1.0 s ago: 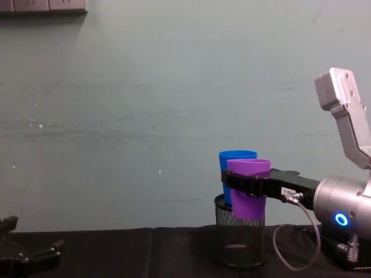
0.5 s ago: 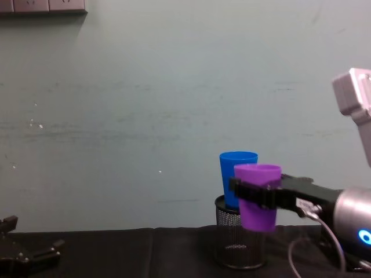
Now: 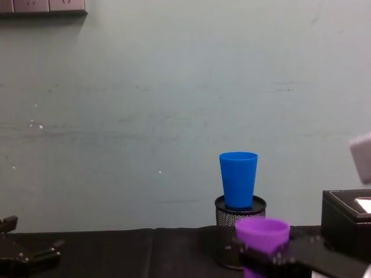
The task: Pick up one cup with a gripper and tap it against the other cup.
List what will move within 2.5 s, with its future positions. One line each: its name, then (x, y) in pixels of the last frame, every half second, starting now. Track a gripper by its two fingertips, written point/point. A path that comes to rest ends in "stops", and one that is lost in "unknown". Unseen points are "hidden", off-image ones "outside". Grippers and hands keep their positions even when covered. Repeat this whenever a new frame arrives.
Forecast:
purple cup: (262, 251) (263, 273) (261, 277) stops
right gripper: (235, 246)/(272, 237) (235, 269)/(275, 258) (233, 257)/(277, 240) (286, 195)/(334, 190) (306, 224)/(355, 219) (304, 227)/(352, 220)

